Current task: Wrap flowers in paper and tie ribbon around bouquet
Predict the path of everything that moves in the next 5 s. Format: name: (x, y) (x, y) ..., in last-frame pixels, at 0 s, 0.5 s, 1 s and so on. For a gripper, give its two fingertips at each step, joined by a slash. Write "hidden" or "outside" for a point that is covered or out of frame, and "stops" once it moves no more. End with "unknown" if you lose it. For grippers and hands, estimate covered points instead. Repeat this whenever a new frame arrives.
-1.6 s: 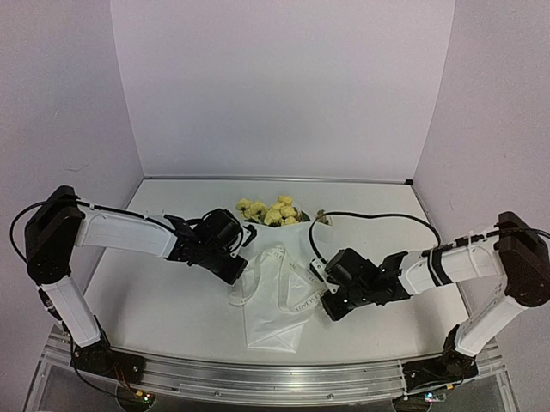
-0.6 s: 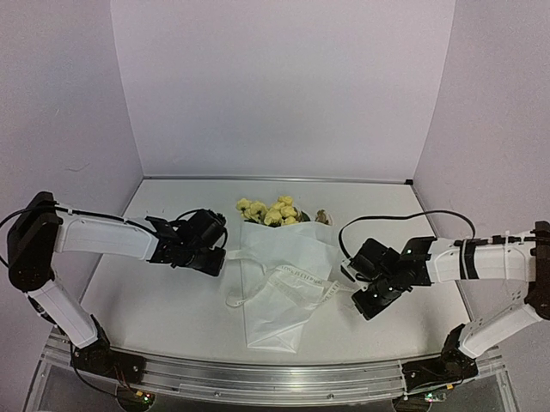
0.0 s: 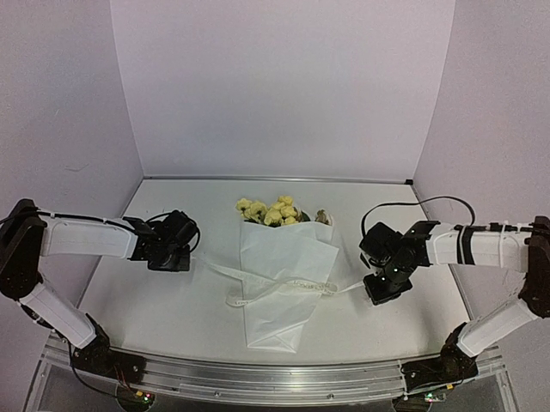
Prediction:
left gripper: (189, 256)/(189, 258) (171, 258)/(170, 260) (156, 260)/(155, 262) (151, 251)/(152, 258) (163, 229)/(171, 248) (215, 253)/(226, 269) (230, 268)/(237, 289) (235, 267)/(240, 282) (238, 268)/(240, 276) (237, 265)/(238, 269) (233, 258)/(234, 262)
right gripper: (363, 281)/(364, 284) (370, 266)/(371, 270) (379, 261)/(381, 265) (390, 275)/(398, 276) (383, 281)/(403, 280) (357, 279)/(373, 281) (349, 281)/(365, 288) (342, 285)/(354, 293) (332, 291)/(339, 300) (328, 287)/(331, 296) (328, 275)/(330, 280)

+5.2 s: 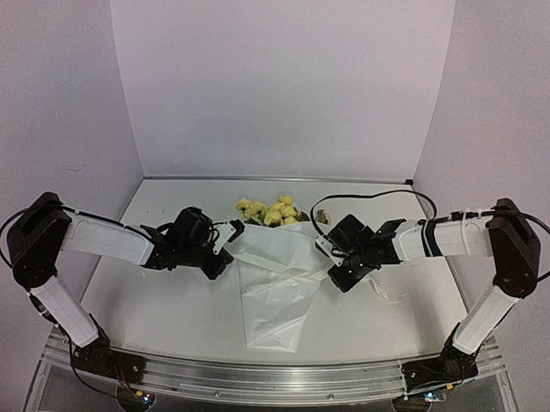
paper-wrapped yellow flower bouquet: (279, 268) (274, 255) (268, 252) (266, 255) (266, 256) (266, 256) (275, 255) (282, 255) stops
cream printed ribbon: (282, 274) (281, 274) (278, 275) (285, 281) (290, 284) (290, 284) (294, 284) (297, 285) (297, 286) stops
left gripper: (232, 256)/(233, 259) (185, 257)/(186, 260) (160, 263)/(161, 267) (152, 251)/(159, 264) (180, 221)/(188, 237) (219, 229)/(225, 242) (242, 241)/(246, 253) (256, 249)/(260, 261) (253, 247)/(257, 259) (243, 247)/(248, 259) (232, 266)/(242, 277)
right gripper: (328, 271)/(330, 275) (361, 276)/(363, 280) (386, 280)/(388, 284) (397, 289)/(406, 293) (383, 286)/(393, 290) (338, 262)/(348, 268) (321, 265)/(330, 270) (314, 272)/(322, 278) (319, 285)/(328, 293) (314, 299)/(323, 306) (315, 303)/(322, 312)

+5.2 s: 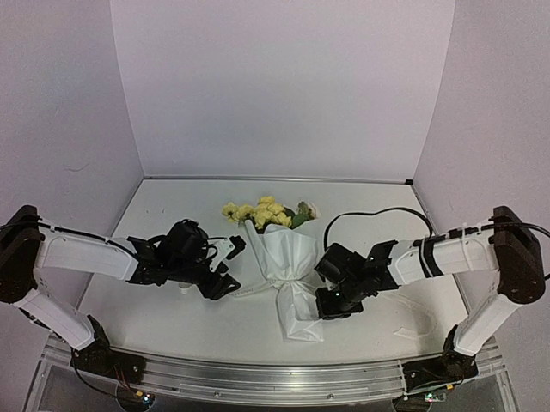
cream printed ribbon: (299, 291) (300, 292) (301, 293) (303, 293) (306, 294) (309, 294) (311, 291) stops
left gripper: (229, 275)/(241, 286) (229, 281)/(236, 293) (229, 286)/(232, 299) (225, 274)/(226, 278) (226, 259)/(227, 262) (244, 254)/(245, 257) (262, 253)/(262, 257) (291, 278)/(291, 282) (308, 287)/(309, 292) (315, 284)/(315, 294) (310, 272)/(312, 290)
right gripper: (317, 310)/(323, 319) (322, 308)/(330, 318) (328, 304)/(337, 315) (340, 285)/(350, 300) (342, 285)/(352, 298) (341, 295)/(352, 307) (345, 291)/(350, 298) (342, 278)/(345, 282) (333, 267)/(336, 270) (332, 261)/(334, 263) (331, 263)/(334, 265)

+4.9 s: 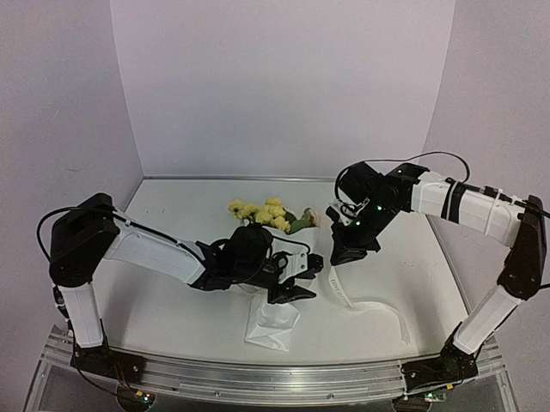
cream printed ribbon: (316, 291) (311, 290) (310, 290) (309, 290) (309, 290) (308, 291) stops
left gripper: (315, 276)/(316, 295) (286, 254)/(296, 270) (285, 262)/(291, 277) (283, 269)/(287, 283) (284, 270)/(286, 284) (293, 277)/(297, 293) (301, 283)/(310, 301) (307, 277)/(318, 296) (312, 274)/(323, 294) stops

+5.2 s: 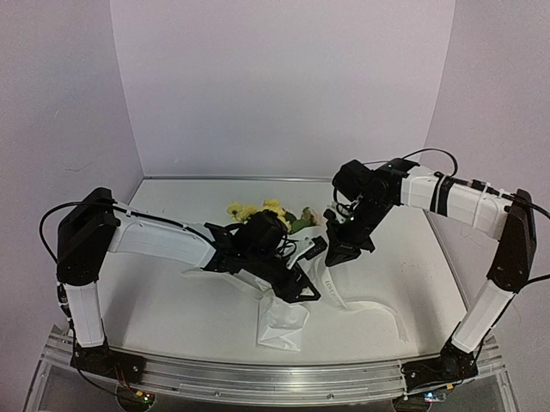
cream printed ribbon: (304, 291) (304, 291) (304, 291) (304, 291) (302, 292) (299, 292) (296, 291) stops
left gripper: (307, 278)/(321, 297) (302, 283)/(315, 303) (296, 285)/(305, 303) (290, 269)/(307, 290) (284, 274)/(299, 296) (284, 273)/(297, 293) (285, 269)/(295, 289) (287, 267)/(294, 285) (294, 274)/(301, 288) (292, 272)/(301, 284) (284, 263)/(295, 270)
right gripper: (325, 264)/(327, 266) (326, 264)/(328, 266) (326, 264)/(328, 266) (324, 264)/(327, 267) (322, 267)/(324, 269) (315, 267)/(318, 270) (308, 267)/(310, 270) (301, 268)/(303, 270) (296, 271)/(299, 273) (309, 280)/(317, 283) (310, 288)/(321, 290)

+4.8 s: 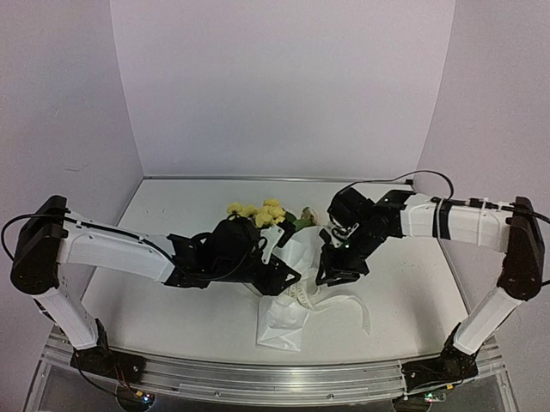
cream printed ribbon: (295, 294) (295, 294) (295, 294) (296, 294) (289, 291) (285, 293) (285, 293) (284, 293) (280, 294) (278, 294) (276, 292)
left gripper: (290, 269)/(301, 276) (276, 254)/(285, 260) (276, 255)/(284, 261) (280, 265)/(290, 273) (276, 274)/(285, 290) (286, 260)/(288, 280) (296, 266)/(291, 287) (293, 268)/(291, 274) (267, 265)/(267, 273) (257, 263)/(258, 272) (254, 254)/(255, 263)
right gripper: (316, 284)/(328, 286) (300, 295)/(309, 296) (301, 299)/(305, 301) (308, 294)/(311, 296) (298, 279)/(302, 282) (291, 283)/(294, 285) (292, 283)/(295, 286) (299, 285)/(303, 288) (306, 290)/(316, 292) (292, 297)/(305, 299) (284, 296)/(299, 301)

